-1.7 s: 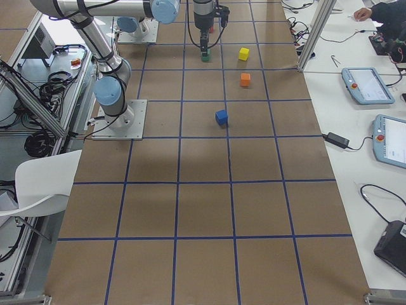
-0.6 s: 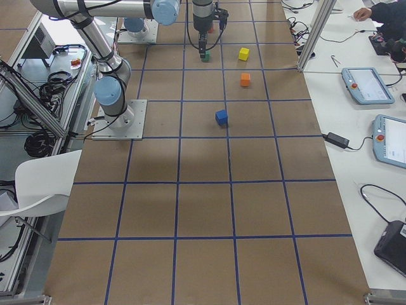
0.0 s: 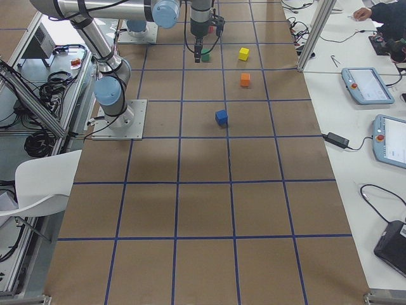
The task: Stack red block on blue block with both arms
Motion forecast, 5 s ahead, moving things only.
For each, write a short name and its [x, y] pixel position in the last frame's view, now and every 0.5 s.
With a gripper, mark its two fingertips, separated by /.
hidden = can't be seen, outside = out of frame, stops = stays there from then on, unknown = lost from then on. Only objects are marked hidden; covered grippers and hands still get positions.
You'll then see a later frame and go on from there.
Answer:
red block: [211, 28] [211, 28] [211, 28] [211, 28] [211, 28] [215, 37] [218, 48] [221, 58] [223, 67] stops
robot's left gripper: [212, 11]/[208, 18] [211, 20]/[207, 27] [212, 21]/[208, 28] [211, 24]/[208, 31] [214, 25]/[212, 30] [222, 30]/[221, 35] [222, 45]/[221, 51] [224, 59]/[224, 64] [225, 62]/[224, 68] [229, 40]/[228, 49] [221, 7]/[219, 15]
robot's right gripper: [198, 50]/[197, 63] [197, 50]/[195, 63] [196, 51]/[195, 64] [197, 51]/[195, 64] [197, 51]/[195, 64] [197, 51]/[195, 64] [197, 51]/[195, 64] [197, 51]/[195, 64] [197, 51]/[196, 64] [198, 52]/[197, 65] [213, 55]/[212, 67]

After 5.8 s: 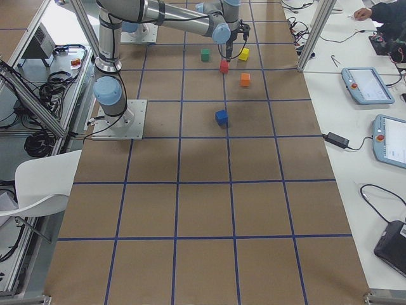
red block: [224, 66] [224, 66] [224, 66] [224, 66] [226, 67] [227, 68] [226, 76] [224, 91] [223, 102] [221, 108] [221, 111]
robot's right gripper: [229, 52]/[228, 63] [227, 57]/[227, 68] [225, 59]/[225, 70] [224, 62]/[223, 72] [224, 62]/[224, 68] [226, 59]/[225, 65] [225, 71]/[225, 79] [222, 88]/[224, 96] [220, 101]/[224, 108] [219, 106]/[223, 113] [219, 108]/[222, 116]

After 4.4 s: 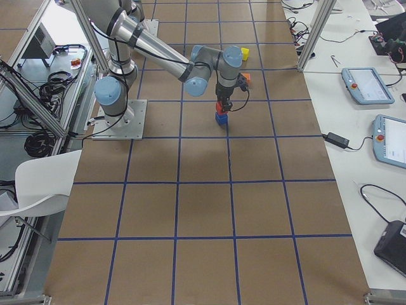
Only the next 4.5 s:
robot's right gripper: [219, 105]/[223, 112] [219, 108]/[222, 116] [218, 108]/[222, 116] [219, 108]/[222, 116] [218, 107]/[222, 117] [218, 101]/[224, 115] [212, 77]/[215, 92] [209, 54]/[209, 67] [208, 50]/[208, 62] [209, 48]/[207, 61]

